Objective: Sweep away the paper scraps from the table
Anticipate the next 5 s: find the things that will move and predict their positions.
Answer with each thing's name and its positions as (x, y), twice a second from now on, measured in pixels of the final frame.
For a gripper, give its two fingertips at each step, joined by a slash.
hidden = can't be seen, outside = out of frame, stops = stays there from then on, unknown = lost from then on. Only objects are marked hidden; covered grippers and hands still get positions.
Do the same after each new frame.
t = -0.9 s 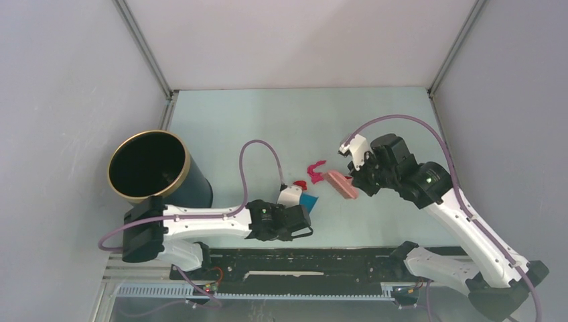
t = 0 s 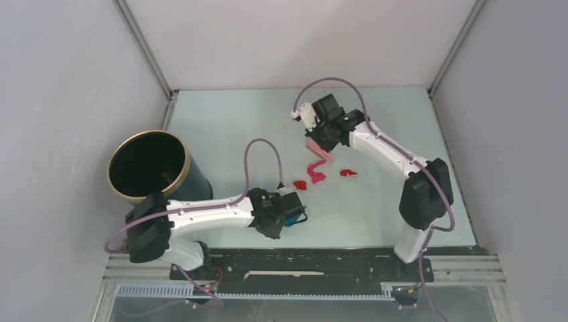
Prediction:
blue dustpan: (289, 214) (300, 207) (313, 208) (321, 214) (321, 214) (323, 210) (324, 197) (327, 191) (308, 178) (262, 156) (214, 145)
pink hand brush: (320, 148) (305, 172) (332, 160) (366, 148) (343, 169) (331, 185) (343, 184) (355, 167) (369, 158) (355, 166) (347, 167)
pink paper scrap: (316, 172) hidden (318, 190) (329, 193) (330, 193) hidden (330, 195) (334, 187) (315, 176) (264, 152) (210, 143)
red paper scrap: (300, 184) hidden hidden hidden hidden hidden hidden hidden hidden hidden (209, 158)
red paper scrap: (348, 173) (348, 173) (348, 173) (346, 173) (338, 179) hidden (335, 199) (339, 188) (319, 172) (271, 144) (214, 133)
robot's left gripper: (269, 232)/(271, 233) (280, 224)/(282, 226) (289, 223)/(292, 225) (296, 229)/(299, 231) (295, 230)/(297, 232) (300, 224)/(302, 226) (303, 220)/(305, 221) (309, 213)/(311, 215) (291, 206)/(293, 207) (255, 188)/(258, 189) (224, 178)/(227, 177)
robot's right gripper: (323, 146)/(323, 146) (308, 172)/(308, 172) (342, 151)/(342, 151) (370, 142)/(370, 142) (344, 165)/(345, 165) (336, 181)/(336, 181) (349, 180)/(349, 180) (370, 162)/(370, 162) (381, 162)/(382, 162) (370, 164)/(370, 164) (360, 165)/(360, 165)

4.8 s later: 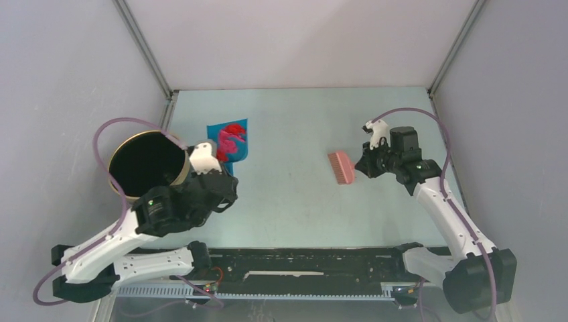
blue dustpan: (227, 145) (187, 144) (164, 158) (160, 155) (162, 150) (218, 136) (275, 128) (298, 169) (298, 188) stops
pink hand brush: (345, 167) (349, 166) (350, 165) (350, 166) (351, 166) (351, 166) (352, 166) (347, 174) (355, 173) (347, 177) (343, 179)
pink paper scrap: (228, 142) (170, 145) hidden hidden hidden hidden hidden hidden hidden hidden hidden
red paper scrap: (222, 156) (180, 162) (157, 181) hidden hidden hidden hidden hidden hidden hidden hidden
red paper scrap: (235, 131) (167, 137) hidden hidden hidden hidden hidden hidden hidden hidden hidden
robot's left gripper: (232, 179)/(235, 179) (203, 177)/(205, 176) (189, 181)/(190, 179) (189, 176)/(189, 174) (192, 169)/(192, 167) (208, 168)/(210, 166) (264, 161)/(267, 162) (276, 189)/(278, 190) (274, 206)/(278, 208) (263, 188)/(277, 197) (252, 138)/(277, 148)
robot's right gripper: (359, 165)/(359, 165) (360, 165)/(361, 165) (361, 165)/(361, 165) (361, 166)/(361, 166) (362, 166)/(362, 166) (362, 166)/(362, 166) (364, 165)/(364, 165) (361, 170)/(361, 170) (363, 163)/(363, 163) (342, 194)/(356, 175) (362, 145)/(385, 140)

